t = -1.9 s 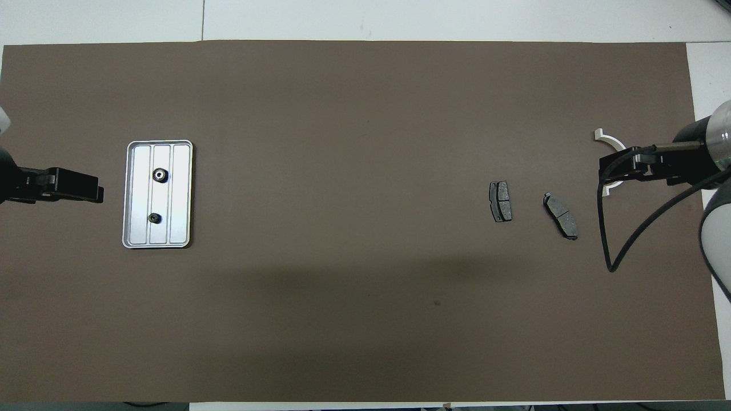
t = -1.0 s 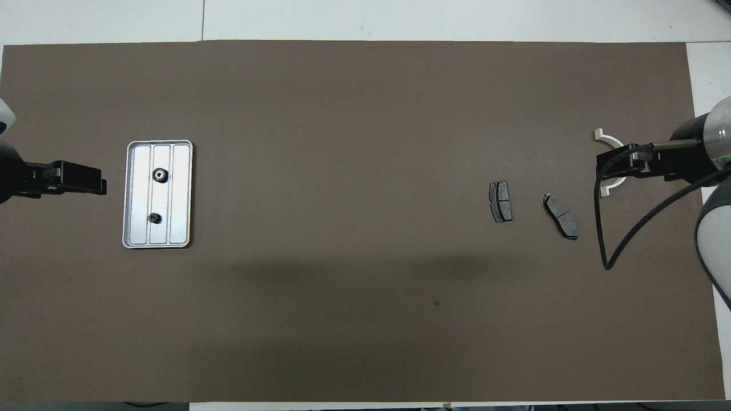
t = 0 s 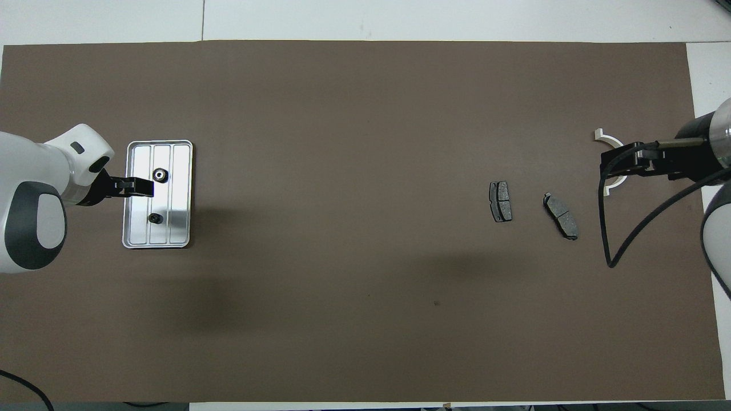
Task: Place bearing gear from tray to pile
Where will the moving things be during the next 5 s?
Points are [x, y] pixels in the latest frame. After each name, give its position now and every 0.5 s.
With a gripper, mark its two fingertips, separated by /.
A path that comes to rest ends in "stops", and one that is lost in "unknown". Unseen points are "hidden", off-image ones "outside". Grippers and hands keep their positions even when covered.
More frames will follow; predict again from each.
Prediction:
robot's left gripper: [148, 191]/[109, 192] [158, 209]/[120, 210] [165, 219]/[128, 220] [167, 220]/[130, 221] [168, 219]/[132, 219] [170, 217]/[134, 218] [162, 215]/[150, 215] [161, 170]/[149, 172] [331, 187]/[321, 192] [337, 188]/[328, 192] [339, 193]/[327, 198]
robot's right gripper: [669, 172]/[605, 171] [670, 172]/[606, 171] [671, 172]/[607, 171] [676, 162]/[611, 160] [676, 164]/[612, 162] [673, 164]/[609, 162] [667, 164]/[604, 163] [662, 170]/[600, 168] [572, 181]/[520, 176] [544, 181]/[497, 177] [540, 182]/[493, 178]

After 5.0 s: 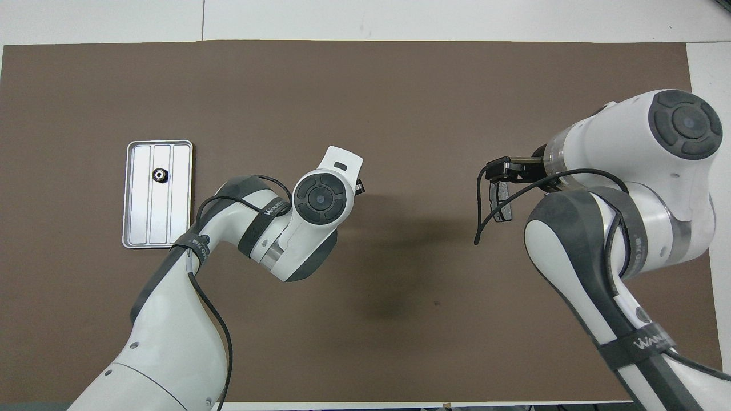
robot's left gripper: [339, 193]/[327, 198] [321, 170]/[281, 183] [147, 144]/[97, 147] [146, 140]/[103, 142] [166, 162]/[126, 163] [170, 172]/[131, 174] [167, 176]/[142, 177] [161, 170]/[147, 171] [139, 145]/[122, 146] [178, 145]/[161, 148] [300, 169]/[284, 175]
robot's right gripper: [541, 182]/[494, 177] [520, 183]/[475, 176] [445, 197]/[404, 184] [386, 195]/[349, 176] [364, 186]/[330, 167] [355, 197]/[321, 179] [351, 209]/[319, 193] [340, 202]/[328, 196] [339, 201]/[330, 196] [392, 171]/[382, 167] [534, 129]/[522, 131]

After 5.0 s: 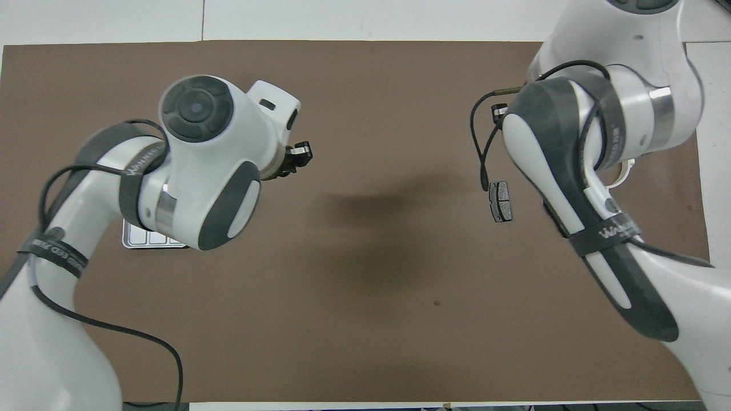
robot's left gripper: [296, 168]/[280, 173] [338, 185]/[324, 191] [343, 191]/[330, 196] [343, 196]/[330, 201] [354, 182]/[317, 197] [225, 128]/[170, 144] [52, 129]/outside [76, 156]/[11, 161] [84, 169]/[19, 173] [84, 178]/[19, 182] [84, 180]/[19, 180]
robot's right gripper: [530, 130]/[518, 131] [553, 129]/[543, 131] [541, 130]/[532, 132] [543, 129]/[530, 133] [569, 124]/[528, 135] [478, 166]/[432, 157] [393, 204]/[352, 186] [363, 208]/[327, 191] [354, 215]/[319, 201] [357, 207]/[325, 193] [344, 199]/[330, 193]

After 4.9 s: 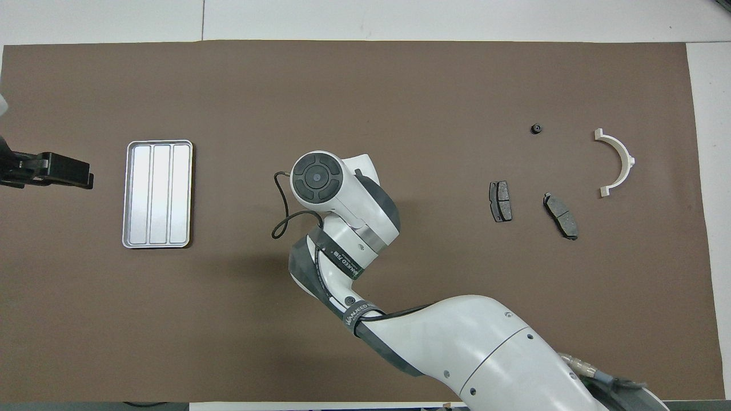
robot's right gripper: [343, 199]/[330, 193] [401, 166]/[386, 163] [508, 128]/[493, 130] [501, 133]/[487, 136] [514, 129]/[479, 134] [533, 120]/[493, 125] [569, 124]/[523, 128] [635, 155]/[574, 156] [680, 204]/[612, 203] [670, 200]/[605, 198] [677, 198]/[612, 195]

